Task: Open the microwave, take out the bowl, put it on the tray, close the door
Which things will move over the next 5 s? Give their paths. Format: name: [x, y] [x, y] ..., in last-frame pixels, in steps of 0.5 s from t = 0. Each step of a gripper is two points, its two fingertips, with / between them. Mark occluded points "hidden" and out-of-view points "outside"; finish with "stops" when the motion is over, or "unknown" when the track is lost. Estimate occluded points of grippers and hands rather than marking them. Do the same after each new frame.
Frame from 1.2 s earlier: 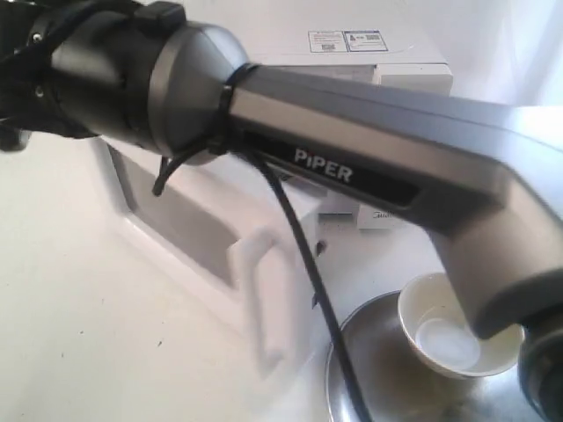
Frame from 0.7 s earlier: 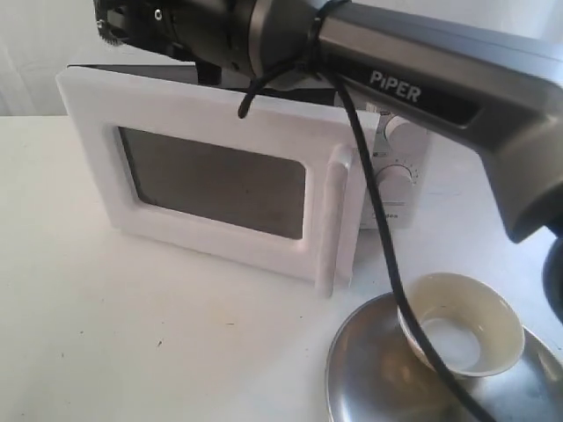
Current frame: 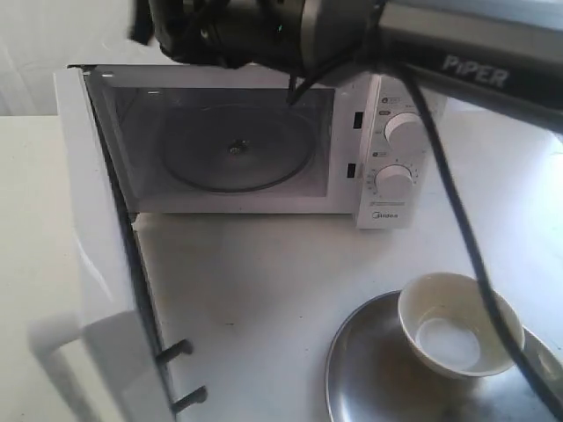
white microwave door: [107, 277] [41, 256] [222, 156] [220, 148] stops
black robot gripper: [180, 35]/[194, 35] outside [101, 110]/[114, 110] [203, 79]/[215, 79] [242, 18]/[253, 18] outside outside outside outside outside outside

